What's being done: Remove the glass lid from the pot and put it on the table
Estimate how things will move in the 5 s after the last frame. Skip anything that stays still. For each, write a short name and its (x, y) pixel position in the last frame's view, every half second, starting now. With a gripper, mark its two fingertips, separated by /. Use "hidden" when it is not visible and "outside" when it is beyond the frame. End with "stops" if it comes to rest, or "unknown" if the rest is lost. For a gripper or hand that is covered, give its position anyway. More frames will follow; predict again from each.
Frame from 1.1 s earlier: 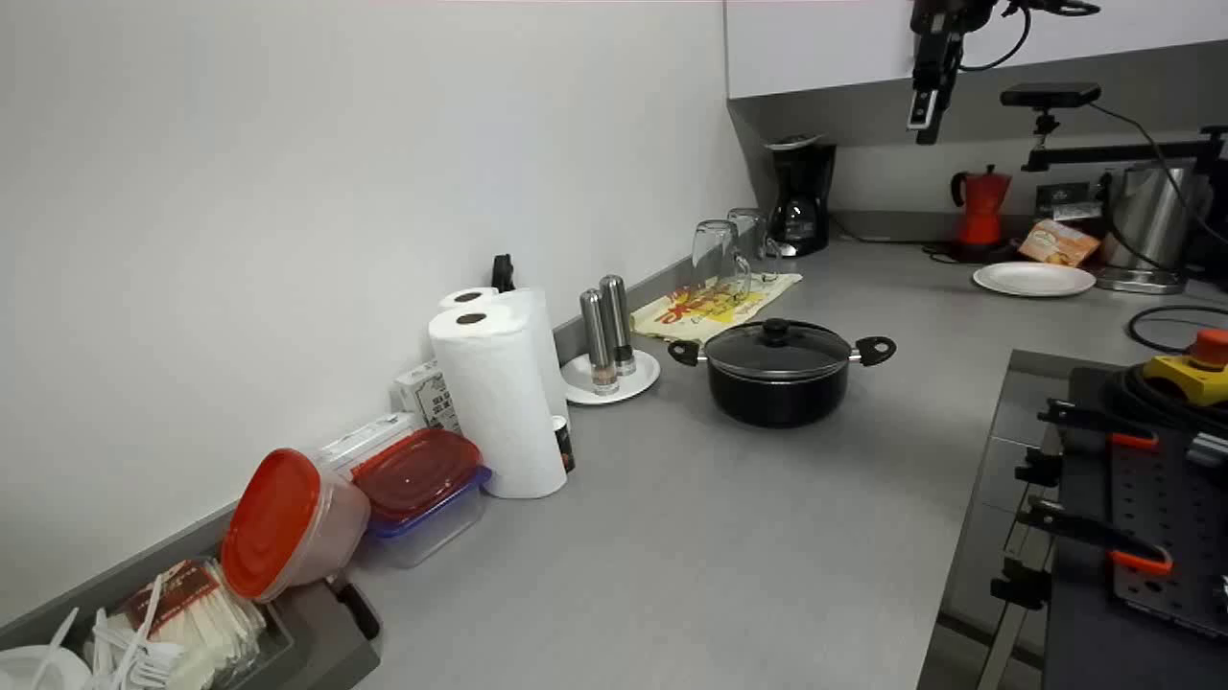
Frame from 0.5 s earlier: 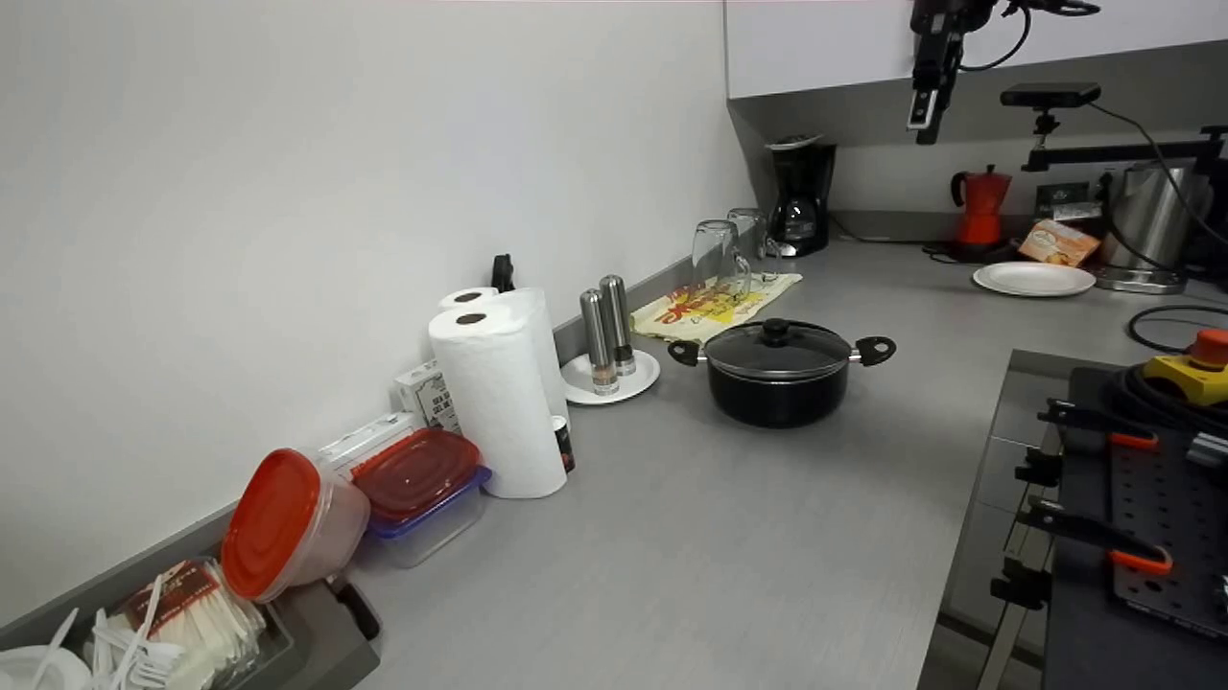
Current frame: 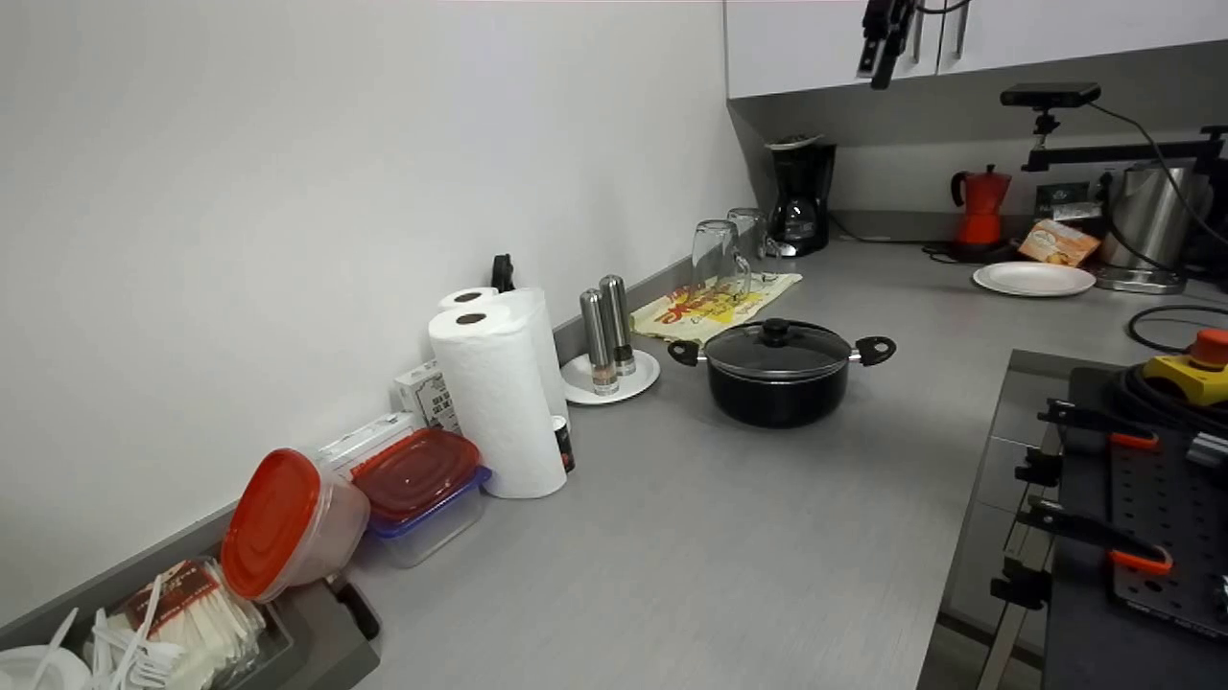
gripper: (877, 89)/(864, 80) (810, 160)/(792, 163) (813, 281)/(798, 287) (809, 284)/(793, 290) (799, 282)/(782, 293) (790, 298)/(771, 310) (790, 316)/(771, 328) (793, 316)/(773, 327) (788, 318)/(768, 329) (787, 320)/(766, 332) (780, 330)/(767, 338)

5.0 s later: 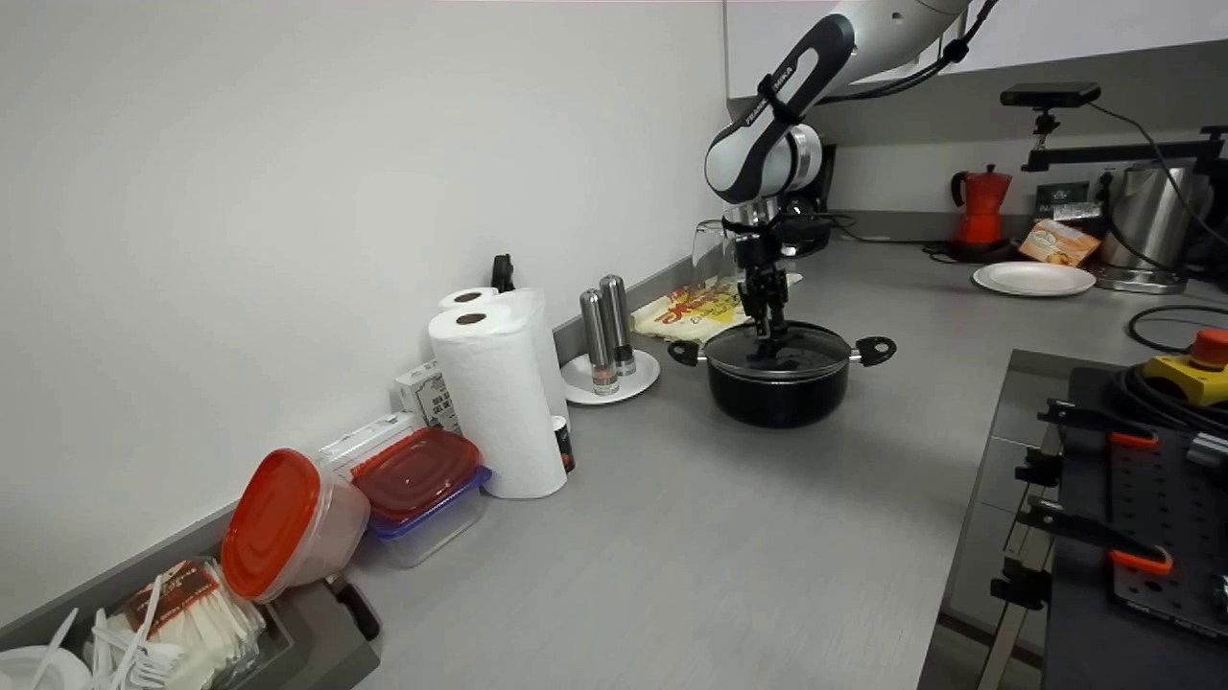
glass lid with black knob: (777, 349) (778, 346) (778, 325) (774, 279) (764, 285) (753, 304) (718, 368) (727, 445) (726, 504) (709, 517) (706, 517)
gripper: (780, 330)/(767, 338) (777, 328)/(766, 335) (776, 301)/(766, 308) (772, 252)/(764, 259) (777, 237)/(774, 245) (742, 268)/(744, 281) (703, 331)/(708, 351) (712, 412)/(717, 434) (711, 471)/(716, 493) (695, 483)/(699, 506) (694, 482)/(697, 505)

